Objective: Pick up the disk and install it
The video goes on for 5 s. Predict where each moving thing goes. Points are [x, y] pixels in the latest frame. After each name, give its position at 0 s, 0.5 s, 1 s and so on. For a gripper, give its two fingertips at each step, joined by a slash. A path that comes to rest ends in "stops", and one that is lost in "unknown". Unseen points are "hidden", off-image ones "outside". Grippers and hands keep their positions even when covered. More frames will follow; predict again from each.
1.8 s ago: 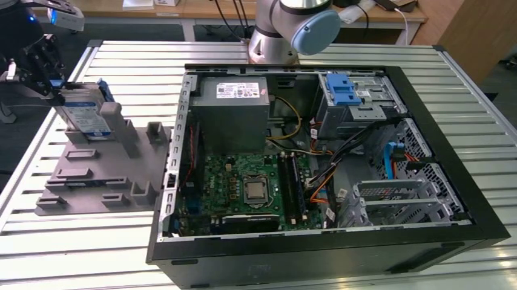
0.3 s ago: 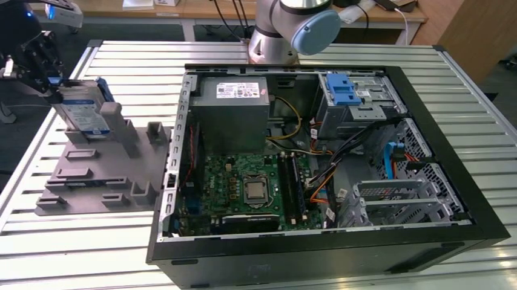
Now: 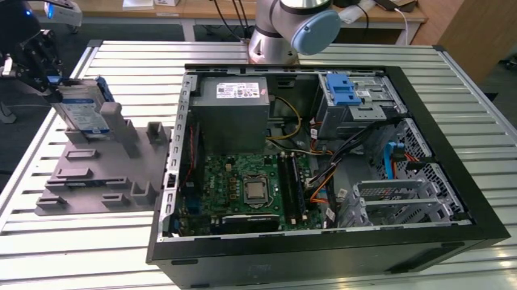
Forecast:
hard disk in blue caddy: [86, 109] [85, 107] [85, 107] [84, 106] [84, 104] [82, 103] [81, 101] [80, 99] stops
black robot gripper: [56, 100]/[61, 90] [55, 98]/[60, 89] [54, 98]/[59, 88] [54, 97]/[59, 87] [53, 95]/[58, 86] [51, 93]/[56, 84] [50, 91]/[55, 82] [48, 89]/[53, 80] [47, 88]/[52, 78] stops

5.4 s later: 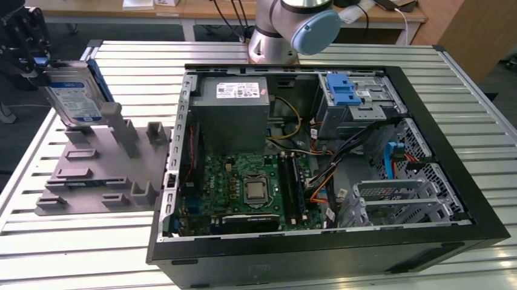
hard disk in blue caddy: [77, 94] [76, 93] [75, 92] [74, 91] [74, 90] [73, 89] [72, 87] [71, 85] [70, 84] [69, 82] [67, 79]
black robot gripper: [44, 84]/[48, 74] [42, 83]/[47, 73] [41, 81]/[46, 72] [40, 80]/[45, 70] [39, 79]/[44, 69] [38, 77]/[43, 68] [37, 76]/[42, 66] [36, 74]/[41, 64] [34, 72]/[39, 62] [33, 69]/[37, 60] [30, 66]/[35, 57]

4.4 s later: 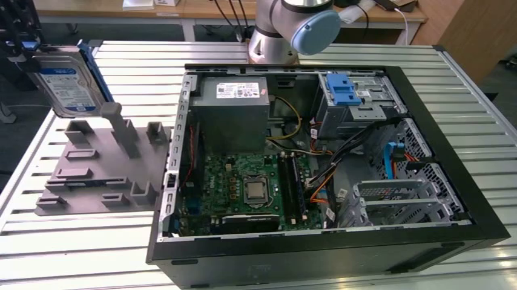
hard disk in blue caddy: [69, 82] [68, 79] [66, 77] [64, 74] [63, 72] [62, 70] [60, 68] [58, 64] [56, 60] [53, 56] [51, 52]
black robot gripper: [33, 70]/[38, 60] [31, 67]/[36, 57] [29, 64]/[33, 54] [26, 61]/[31, 51] [24, 58]/[29, 49] [22, 56]/[27, 46] [20, 53]/[25, 43] [18, 48]/[22, 39] [15, 44]/[19, 35] [12, 40]/[17, 30] [9, 36]/[14, 26]

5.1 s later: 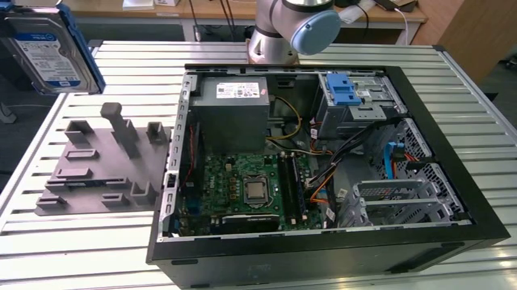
hard disk in blue caddy: [51, 52] [48, 47] [45, 43] [42, 38] [40, 34] [37, 29] [34, 25] [32, 21] [31, 17] stops

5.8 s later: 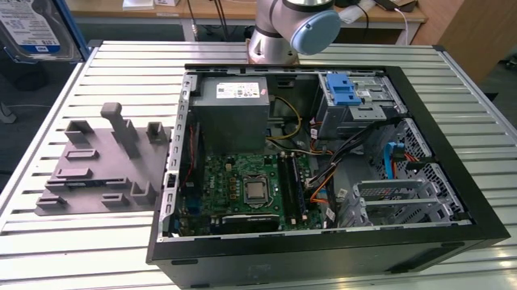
hard disk in blue caddy: [27, 11] [30, 11] [32, 11] [35, 11] [37, 11] [40, 11] [44, 11] [48, 11] [52, 11] [56, 11] [60, 11]

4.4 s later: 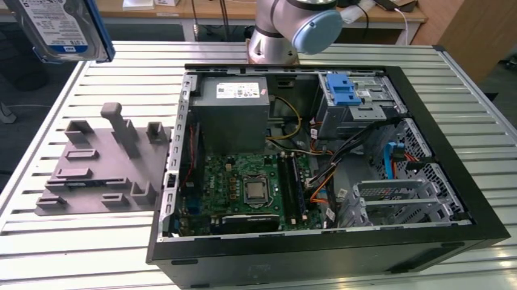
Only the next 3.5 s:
hard disk in blue caddy: [56, 11] [59, 11] [64, 11] [68, 11] [74, 11] [79, 11] [84, 11] [90, 11]

